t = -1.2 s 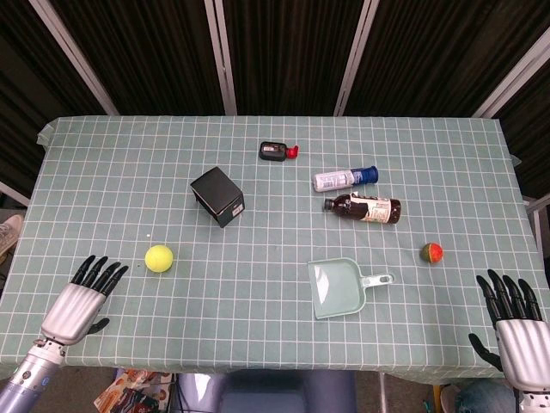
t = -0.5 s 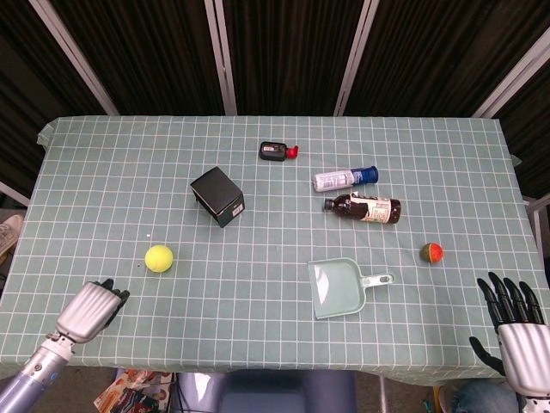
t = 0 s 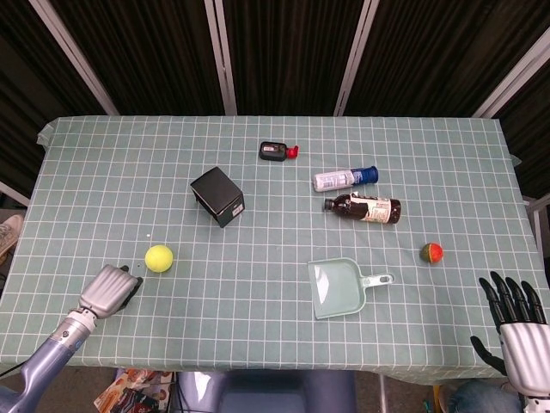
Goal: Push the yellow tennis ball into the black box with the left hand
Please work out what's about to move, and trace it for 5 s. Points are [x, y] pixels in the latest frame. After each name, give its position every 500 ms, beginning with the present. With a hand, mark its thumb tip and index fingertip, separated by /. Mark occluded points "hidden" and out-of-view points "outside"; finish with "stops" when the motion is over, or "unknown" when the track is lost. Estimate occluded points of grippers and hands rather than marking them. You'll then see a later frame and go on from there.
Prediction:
yellow tennis ball: [159, 258] [161, 257] [167, 251] [177, 239] [189, 228] [196, 217] [200, 206] [198, 201] [198, 198] [205, 195] [219, 197]
black box: [218, 197] [218, 197] [218, 197] [218, 197] [218, 197] [218, 197] [218, 197] [217, 196] [217, 195] [221, 191] [228, 187]
left robot hand: [133, 291]/[140, 281] [150, 285]/[155, 277] [160, 274]/[163, 266] [171, 263]/[174, 255] [181, 251]/[185, 243] [187, 244]/[195, 229] [193, 241]/[206, 216] [192, 238]/[205, 211] [191, 236]/[204, 209] [197, 235]/[210, 207] [211, 242]/[227, 206]
right robot hand: [473, 337]/[481, 279] [475, 337]/[485, 278] [477, 335]/[488, 276] [478, 334]/[489, 275] [479, 332]/[491, 274] [479, 332]/[491, 274] [478, 334]/[491, 276] [480, 336]/[494, 277] stops

